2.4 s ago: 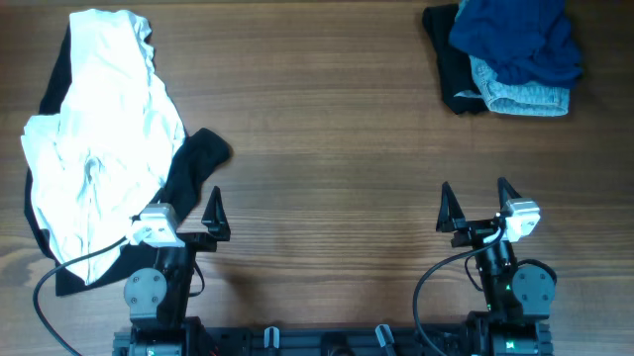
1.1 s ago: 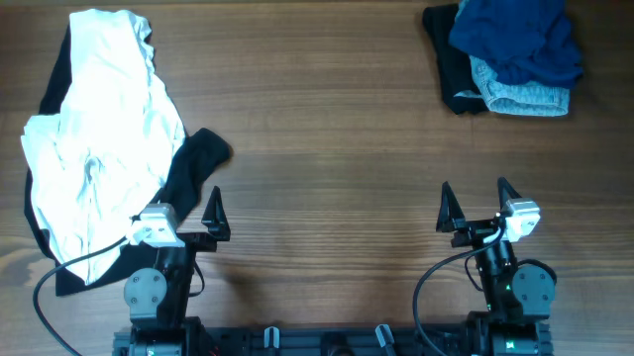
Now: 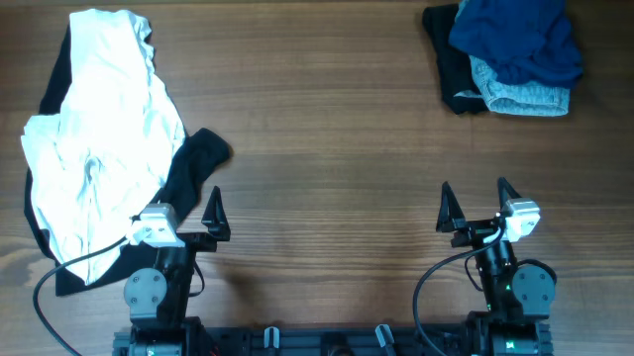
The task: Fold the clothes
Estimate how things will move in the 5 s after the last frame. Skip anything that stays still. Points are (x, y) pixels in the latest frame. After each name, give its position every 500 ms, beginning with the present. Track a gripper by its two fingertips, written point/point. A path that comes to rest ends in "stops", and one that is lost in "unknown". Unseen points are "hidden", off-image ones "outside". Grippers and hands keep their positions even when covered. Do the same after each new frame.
robot's left gripper: (165, 190)/(214, 187) (165, 190)/(214, 187) (165, 190)/(214, 187) (165, 190)/(214, 187) (167, 193)/(212, 187) (124, 178)/(179, 160) (83, 149)/(133, 119) (81, 155)/(120, 126) (92, 166)/(114, 145) (104, 172)/(115, 159) (92, 139)/(101, 128)
robot's right gripper: (448, 187)/(500, 182) (448, 187)/(500, 182) (448, 187)/(500, 182) (449, 186)/(500, 183) (437, 190)/(486, 180) (433, 119)/(482, 106) (415, 96)/(456, 93) (408, 100)/(447, 101) stops

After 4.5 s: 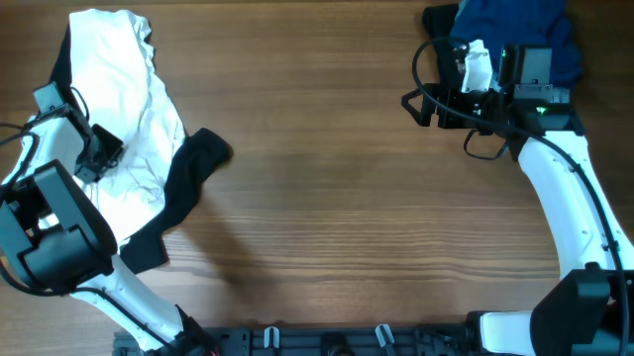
white T-shirt with black lettering: (101, 148) (106, 141) (127, 93) (176, 43) (216, 68) (251, 89) (269, 87) (286, 85) (273, 105) (267, 106) (264, 90)
robot's left gripper: (104, 172)/(115, 159) (92, 139)/(101, 128) (69, 56)/(69, 56) outside outside outside outside outside (253, 32)/(253, 32) outside outside
robot's right gripper: (405, 100)/(444, 101) (405, 99)/(444, 100) (406, 102)/(442, 104) (414, 96)/(454, 87) (342, 126)/(374, 100) (299, 119)/(318, 81) (280, 105)/(285, 93) (382, 74)/(382, 74) (426, 87)/(426, 87) (381, 104)/(407, 96) (328, 121)/(353, 107)

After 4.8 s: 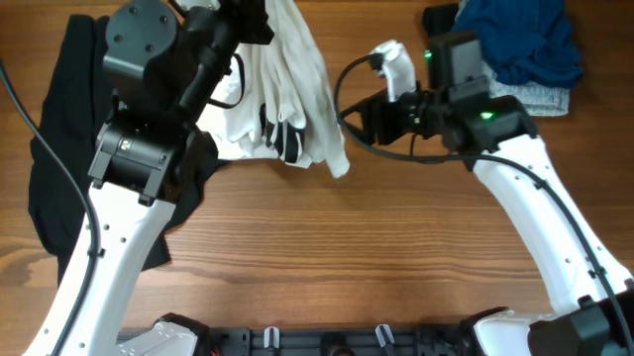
white T-shirt with black lettering: (269, 91) (256, 88) (253, 89) (268, 97) (331, 124) (423, 140) (374, 166) (372, 168) stops
robot's left gripper: outside outside outside outside (185, 9)/(189, 9) (173, 60)/(186, 59) (115, 91)/(132, 85) (206, 120)/(228, 116) (266, 162)/(297, 170) (261, 165)/(287, 174) (268, 175)/(273, 176)
robot's right gripper: (337, 120)/(361, 106) (312, 125)/(337, 111) (297, 134)/(323, 120) (335, 126)/(335, 126) (438, 37)/(438, 36) (397, 65)/(397, 64) (285, 150)/(292, 145) (342, 101)/(376, 95) (362, 93)/(401, 89) stops

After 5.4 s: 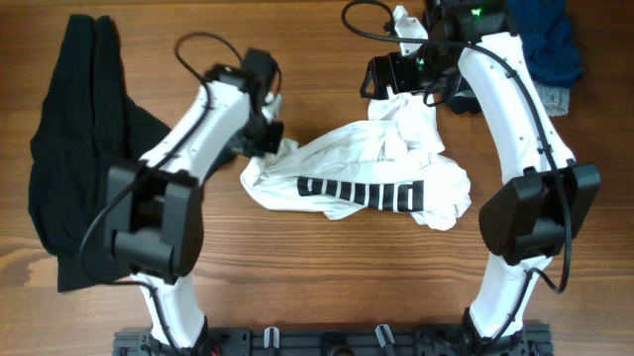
white T-shirt with black lettering: (371, 169) (272, 114) (218, 117) (219, 123) (261, 112) (283, 80) (266, 121) (255, 124) (250, 125) (273, 133) (305, 144)
robot's left gripper: (262, 154)/(262, 154) outside outside outside outside outside (260, 111)/(260, 111) (185, 124)/(185, 124) (144, 119)/(145, 119) (155, 113)/(155, 113) (189, 120)/(189, 120)
robot's right gripper: (363, 94)/(402, 88) (363, 81)/(401, 75) (384, 57)/(422, 50) (331, 72)/(367, 56) (355, 74)/(391, 66) (366, 73)/(402, 68) (363, 45)/(400, 37) (284, 58)/(321, 48) (270, 78)/(302, 71) (323, 108)/(324, 108) (406, 108)/(428, 112)

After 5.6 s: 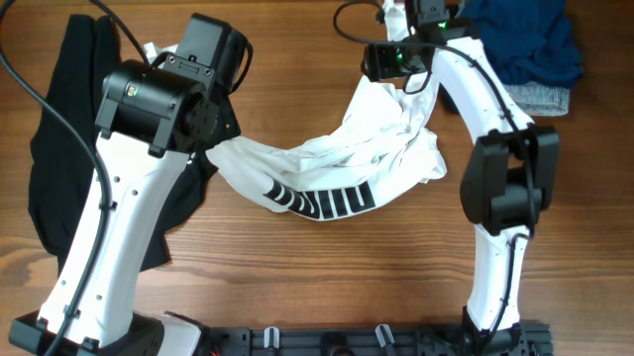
white T-shirt with black lettering: (345, 158) (335, 135) (325, 113) (316, 89) (312, 91) (313, 149) (313, 184) stops
robot's left gripper: (196, 127)/(197, 126) (199, 120)/(199, 120) (199, 101)/(199, 101) (34, 24)/(34, 24) (24, 71)/(24, 71) (136, 123)/(136, 123) (166, 122)/(166, 122) stops
robot's right gripper: (364, 67)/(392, 61) (349, 87)/(370, 76) (372, 79)/(373, 79) outside (567, 25)/(568, 25) (468, 101)/(468, 102) (413, 90)/(449, 95) (400, 158)/(432, 165) (412, 156)/(435, 164) (416, 147)/(425, 150) (420, 148)/(429, 151)

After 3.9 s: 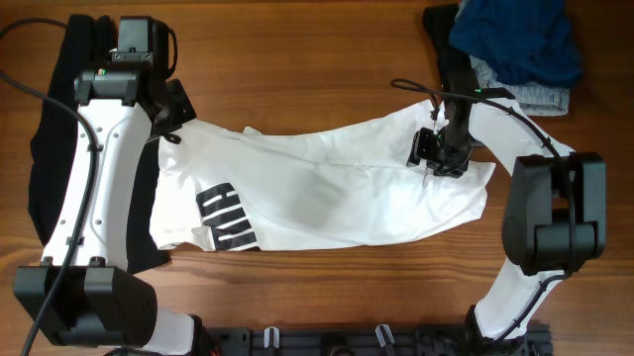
robot's right gripper: (411, 162)/(435, 170) (415, 146)/(426, 150) (420, 148)/(429, 151) (424, 150)/(424, 150) (433, 131)/(433, 131) (435, 128)/(440, 129) (411, 129)/(431, 133) (413, 128)/(432, 133) (414, 132)/(431, 136) (413, 133)/(421, 135) (412, 132)/(424, 135)

